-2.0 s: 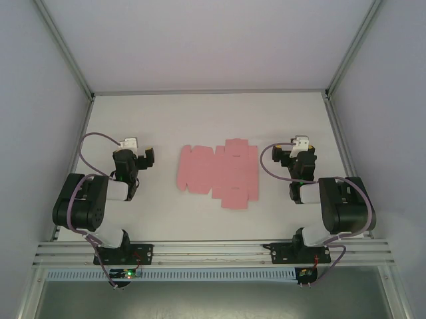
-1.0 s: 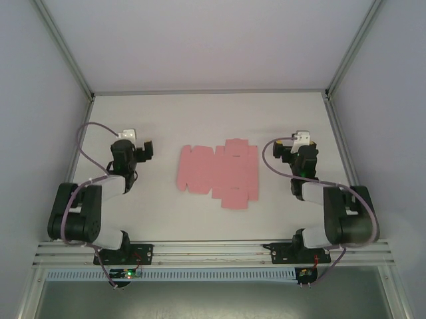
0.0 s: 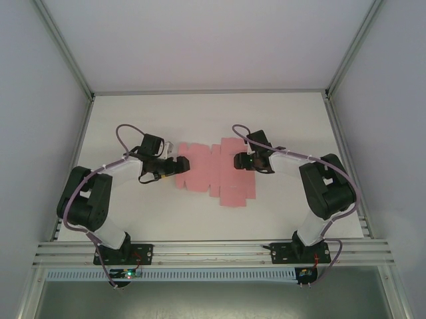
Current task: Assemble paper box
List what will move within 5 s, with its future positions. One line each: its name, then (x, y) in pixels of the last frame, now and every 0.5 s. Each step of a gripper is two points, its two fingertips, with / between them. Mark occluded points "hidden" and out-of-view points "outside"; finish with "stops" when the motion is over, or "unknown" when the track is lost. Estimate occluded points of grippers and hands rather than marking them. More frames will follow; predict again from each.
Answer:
pink paper box: (218, 170) (215, 163) (213, 156) (210, 151) (206, 157) (209, 177) (218, 191) (215, 188) (212, 186) (208, 183) (202, 172)
robot's left gripper: (173, 172)/(190, 167) (195, 167)/(195, 167) (191, 156)/(191, 156) (183, 162)/(183, 162) (166, 162)/(177, 165) (129, 139)/(153, 134) (163, 151)/(185, 149) (179, 150)/(196, 148) (184, 152)/(202, 154) (180, 148)/(201, 150) (168, 156)/(189, 156)
robot's right gripper: (237, 161)/(248, 162) (233, 159)/(245, 159) (254, 148)/(265, 149) (244, 155)/(248, 152) (241, 148)/(241, 148) (232, 167)/(232, 167) (226, 160)/(226, 160) (222, 154)/(222, 154) (221, 157)/(221, 157) (220, 152)/(220, 152) (220, 146)/(220, 146)

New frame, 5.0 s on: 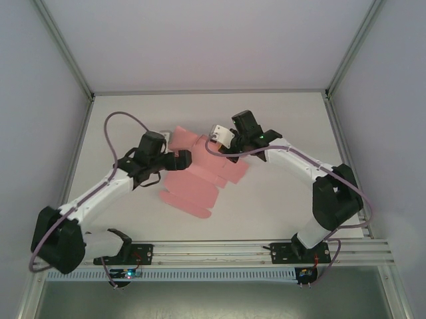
pink paper box: (202, 172) (202, 172) (202, 173) (199, 173) (198, 174) (207, 182) (212, 180) (212, 174) (212, 175) (217, 177) (219, 180)
robot's left gripper: (168, 156)/(190, 156) (139, 169)/(161, 162) (162, 168)/(179, 166) (176, 170)/(186, 169) (180, 169)/(186, 168) (165, 172)/(181, 168) (137, 173)/(158, 163) (147, 155)/(166, 148) (148, 149)/(165, 143) (182, 162)/(192, 163) (188, 174)/(198, 177)
robot's right gripper: (220, 146)/(220, 146) (220, 148)/(220, 148) (219, 149)/(219, 149) (216, 151)/(216, 151) (213, 155)/(213, 155) (214, 154)/(214, 154) (214, 150)/(214, 150) (214, 145)/(214, 145) (213, 149)/(213, 148) (214, 149)/(214, 149) (216, 154)/(216, 154)

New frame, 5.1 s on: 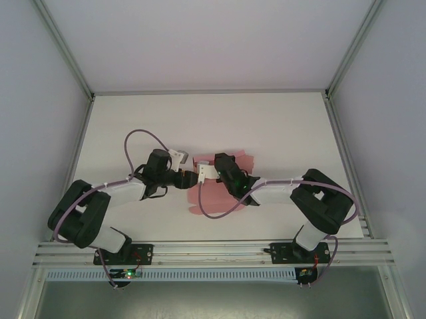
pink paper box: (219, 180) (219, 182) (218, 183) (218, 181) (219, 180) (218, 177) (209, 172) (208, 171) (212, 171) (208, 173) (207, 169)
robot's left gripper: (190, 174)/(200, 177) (195, 171)/(203, 174) (201, 165)/(202, 165) (200, 162)/(201, 162) (200, 162)/(201, 162) (197, 162)/(198, 162) (189, 154)/(190, 154) (188, 156)/(188, 156) (191, 161)/(192, 161) (191, 157)/(192, 158) (192, 147)/(193, 147)
robot's right gripper: (216, 155)/(216, 155) (219, 158)/(219, 158) (220, 160)/(220, 159) (219, 159)/(219, 159) (221, 158)/(221, 158) (221, 160)/(226, 147) (235, 146)/(257, 126) (240, 156)/(260, 140) (241, 149)/(249, 141) (235, 155)/(235, 155) (235, 148)/(235, 148)

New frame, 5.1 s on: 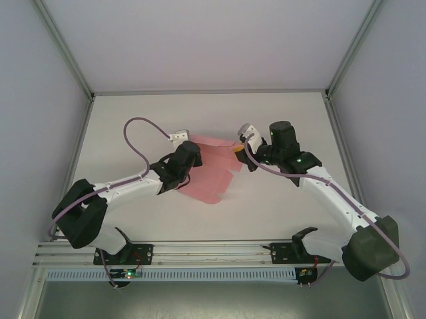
pink paper box: (207, 168) (198, 169) (197, 172) (196, 176) (201, 176) (202, 174) (198, 169) (197, 169) (195, 170) (196, 168) (197, 165)
robot's left gripper: (192, 148)/(193, 148) (175, 158)/(176, 158) (182, 153)/(183, 153) (180, 155)/(181, 155) (185, 157)/(186, 158) (189, 155)/(190, 155) (190, 143)/(192, 143) (181, 147)/(182, 147) (180, 148)/(181, 149) (179, 151)/(180, 151) (175, 152)/(176, 152)
robot's right gripper: (234, 149)/(235, 149) (233, 152)/(244, 138) (236, 127)/(255, 113) (224, 149)/(238, 131) (239, 161)/(252, 142) (230, 160)/(230, 160) (226, 161)/(226, 160) (224, 160)/(229, 147) (227, 142)/(244, 122) (214, 156)/(227, 137) (218, 139)/(239, 126)

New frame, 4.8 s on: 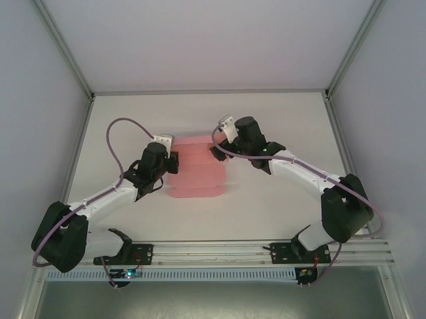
pink paper box: (197, 165) (196, 163) (200, 166) (204, 172) (204, 171) (204, 171) (203, 173) (197, 174) (202, 169) (208, 162) (218, 148)
robot's left gripper: (177, 152)/(178, 152) (174, 150)/(175, 150) (182, 152)/(183, 152) (189, 155)/(190, 155) (187, 152)/(188, 152) (186, 155)/(187, 155) (187, 155)/(188, 155) (186, 153)/(187, 153) (186, 155)/(187, 155) (186, 157)/(187, 158) (194, 145)/(195, 145)
robot's right gripper: (213, 144)/(232, 129) (234, 149)/(257, 138) (235, 167)/(256, 156) (230, 158)/(250, 144) (228, 150)/(251, 139) (272, 143)/(298, 139) (242, 152)/(247, 147) (217, 169)/(220, 161) (215, 163)/(223, 153) (220, 146)/(222, 145) (234, 127)/(234, 127)

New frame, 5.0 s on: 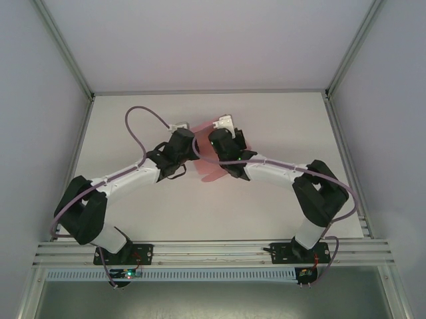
pink paper box: (218, 148) (229, 144) (218, 158) (211, 173) (202, 189) (204, 185) (203, 185) (203, 186) (202, 187) (205, 188) (209, 186)
robot's left gripper: (194, 145)/(195, 145) (205, 146)/(206, 146) (197, 151)/(198, 151) (198, 151)/(199, 151) (197, 167)/(197, 168) (206, 170)/(206, 171) (208, 162)/(208, 175) (196, 125)/(214, 146) (180, 164)/(195, 169) (205, 168)/(205, 168) (215, 167)/(215, 167)
robot's right gripper: (233, 128)/(233, 128) (240, 122)/(241, 122) (226, 135)/(249, 125) (260, 139)/(284, 135) (263, 151)/(286, 148) (264, 154)/(287, 152) (265, 155)/(288, 153) (263, 155)/(286, 153) (261, 157)/(283, 155) (256, 161)/(277, 156) (245, 169)/(262, 157)

